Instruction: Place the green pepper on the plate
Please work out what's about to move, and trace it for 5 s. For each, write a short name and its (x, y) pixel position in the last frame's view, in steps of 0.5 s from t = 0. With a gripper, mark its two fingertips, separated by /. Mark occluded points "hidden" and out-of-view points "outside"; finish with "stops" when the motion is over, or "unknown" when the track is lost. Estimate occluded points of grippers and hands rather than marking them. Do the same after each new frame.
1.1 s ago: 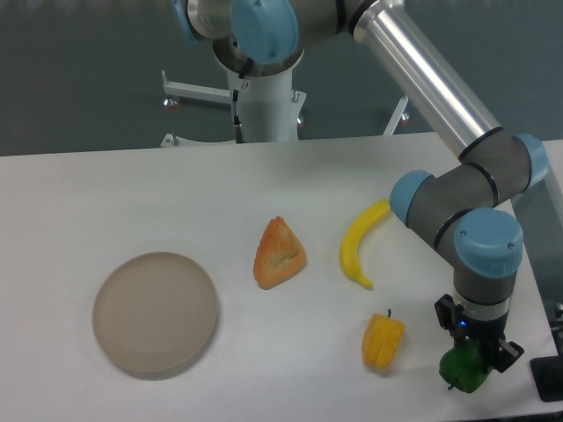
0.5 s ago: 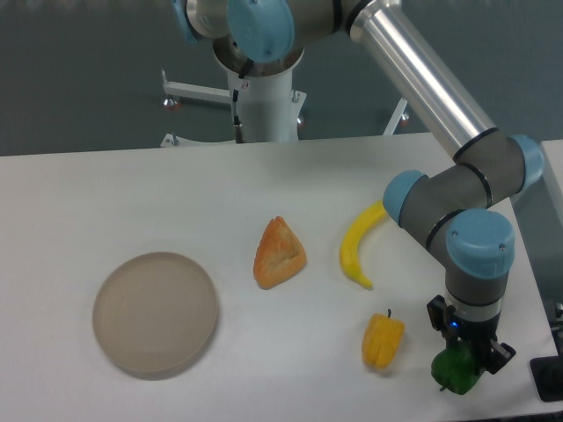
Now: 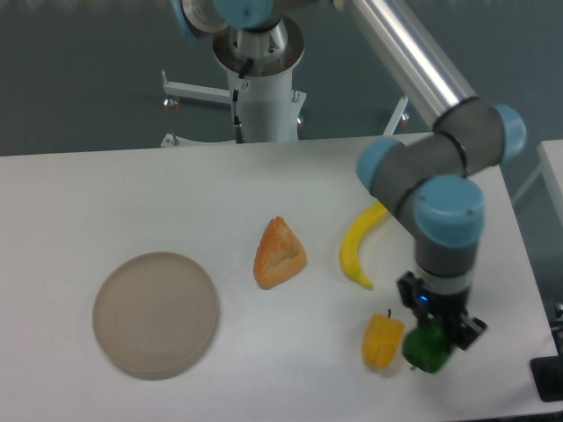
green bell pepper: (428, 346) (324, 324) (220, 302) (179, 306) (161, 312) (147, 312) (144, 314) (145, 313) stops
gripper: (445, 339)/(435, 331) (343, 297)/(333, 292) (223, 289)/(212, 286) (184, 300)/(173, 298) (170, 303)/(160, 301) (157, 304)/(148, 300) (153, 308)/(144, 302) (154, 308)/(142, 301) (172, 311)/(131, 288) (247, 309)/(201, 289) (342, 309)/(296, 287)

